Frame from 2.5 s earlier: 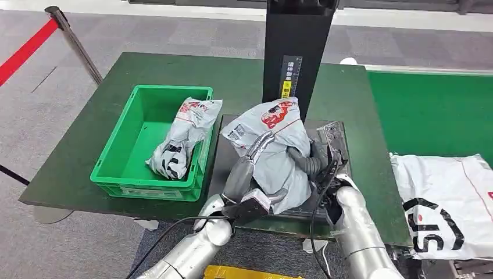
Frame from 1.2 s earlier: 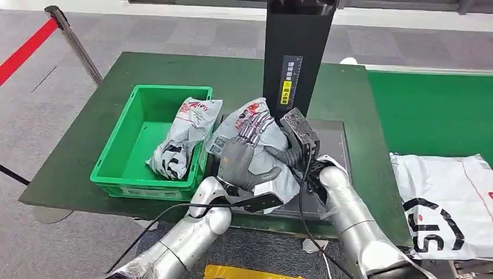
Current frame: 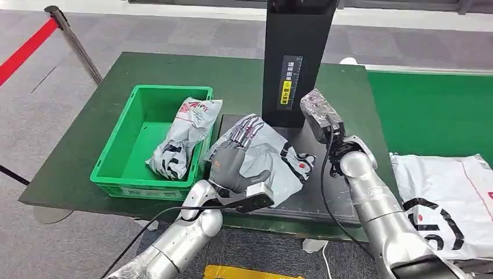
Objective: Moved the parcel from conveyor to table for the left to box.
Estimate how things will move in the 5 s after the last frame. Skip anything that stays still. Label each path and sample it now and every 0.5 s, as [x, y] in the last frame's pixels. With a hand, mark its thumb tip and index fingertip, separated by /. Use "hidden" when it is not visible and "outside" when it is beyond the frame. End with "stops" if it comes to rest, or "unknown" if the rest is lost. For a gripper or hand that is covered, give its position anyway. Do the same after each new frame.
crumpled light grey mailer parcel: [260, 160] [260, 160] [261, 160] [262, 160] [262, 160] [262, 160] [261, 160] [261, 162] [261, 168] [262, 176] [264, 173]
left robot hand: [269, 173]/[263, 123] [264, 190]/[260, 145] [265, 203]/[266, 160] [269, 193]/[273, 152] [257, 193]/[263, 150] [252, 192]/[257, 156] [248, 191]/[254, 159] [244, 188]/[247, 164] [243, 188]/[244, 170] [243, 188]/[244, 175] [243, 182]/[245, 169]
right robot hand: [305, 131]/[308, 109] [362, 134]/[355, 117] [387, 141]/[375, 124] [384, 142]/[367, 124] [383, 141]/[365, 124] [381, 147]/[363, 129] [379, 149]/[362, 131] [376, 150]/[358, 130] [375, 150]/[357, 131] stops

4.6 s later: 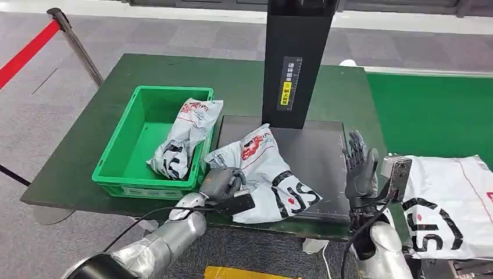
crumpled light grey mailer parcel: [263, 177] [264, 172] [265, 165] [263, 158] [261, 154] [248, 145] [223, 128] [197, 111] [174, 108] [162, 110] [161, 115]
left robot hand: [243, 188]/[243, 176] [243, 181]/[246, 167] [244, 173]/[251, 159] [247, 163]/[255, 149] [246, 160]/[254, 145] [235, 152]/[243, 138] [210, 139]/[217, 123] [186, 125]/[192, 109] [163, 127]/[166, 110] [151, 131]/[152, 115] [153, 137]/[153, 123]
right robot hand: [374, 150]/[356, 131] [372, 150]/[354, 132] [369, 150]/[351, 132] [370, 149]/[351, 130] [370, 150]/[351, 132] [373, 154]/[354, 136] [380, 163]/[362, 145] [387, 172]/[370, 154] [394, 183]/[376, 163] [398, 188]/[380, 167] [398, 183]/[379, 163]

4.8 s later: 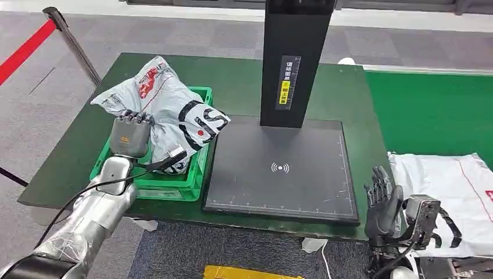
crumpled light grey mailer parcel: [162, 111] [158, 115] [155, 115] [153, 117] [158, 120] [167, 123] [170, 125] stops
left robot hand: [152, 133]/[152, 118] [150, 133]/[148, 118] [147, 129]/[143, 114] [147, 132]/[143, 117] [159, 140]/[153, 124] [173, 143]/[165, 112] [179, 138]/[166, 101] [182, 133]/[164, 96] [183, 128]/[161, 91] [175, 118]/[149, 82] [195, 133]/[173, 79]
right robot hand: [399, 187]/[381, 166] [395, 182]/[376, 162] [392, 179]/[371, 160] [388, 173]/[367, 155] [387, 170]/[365, 152] [385, 169]/[364, 152] [384, 171]/[363, 154] [383, 174]/[363, 157] [382, 176]/[362, 160] [382, 177]/[363, 160] [383, 174]/[374, 162]

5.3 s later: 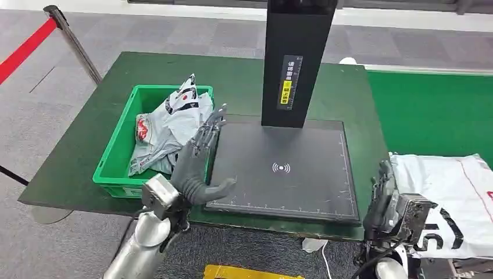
left robot hand: [234, 181]/[226, 106] [278, 200]/[269, 130] [284, 209]/[278, 143] [283, 209]/[279, 148] [277, 204]/[270, 144] [273, 203]/[267, 143] [273, 206]/[266, 147] [272, 208]/[265, 149] stops
right robot hand: [383, 166]/[389, 161] [384, 163]/[442, 152] [413, 194]/[460, 176] [444, 215]/[491, 200] [458, 221]/[492, 210] [447, 222]/[491, 213] [430, 228]/[460, 215] [425, 227]/[448, 214] [424, 226]/[445, 215] [422, 224]/[442, 216] [419, 220]/[436, 212]

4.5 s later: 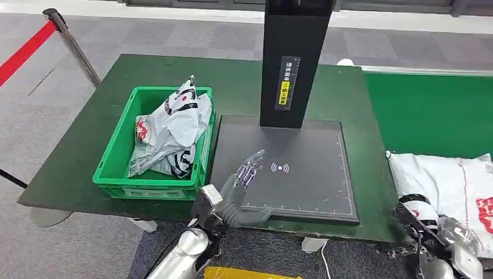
right robot hand: [422, 224]/[442, 216] [419, 220]/[436, 212] [417, 217]/[430, 208] [417, 213]/[429, 202] [418, 215]/[429, 203] [416, 219]/[435, 200] [412, 220]/[438, 197] [410, 216]/[446, 188] [409, 213]/[439, 189] [406, 206]/[423, 188] [403, 202]/[416, 189]

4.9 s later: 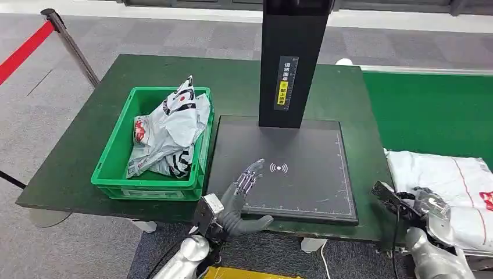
flat white mailer parcel: [451, 200] [450, 201] [451, 203] [457, 208] [460, 216] [453, 218] [442, 209] [404, 200] [379, 188] [355, 175] [336, 166]
left robot hand: [272, 218]/[263, 160] [271, 219]/[262, 161] [270, 219]/[260, 161] [268, 217]/[258, 161] [266, 217]/[256, 161] [265, 220]/[254, 163] [267, 218]/[255, 161] [274, 217]/[263, 156] [277, 212]/[265, 150] [280, 208]/[266, 143] [282, 206]/[268, 139]
right robot hand: [403, 203]/[416, 189] [402, 201]/[415, 189] [403, 201]/[416, 189] [413, 205]/[427, 192] [429, 211]/[448, 197] [436, 208]/[459, 193] [427, 201]/[448, 183] [371, 187]/[386, 169] [343, 179]/[356, 159] [316, 171]/[325, 150] [295, 169]/[303, 147]

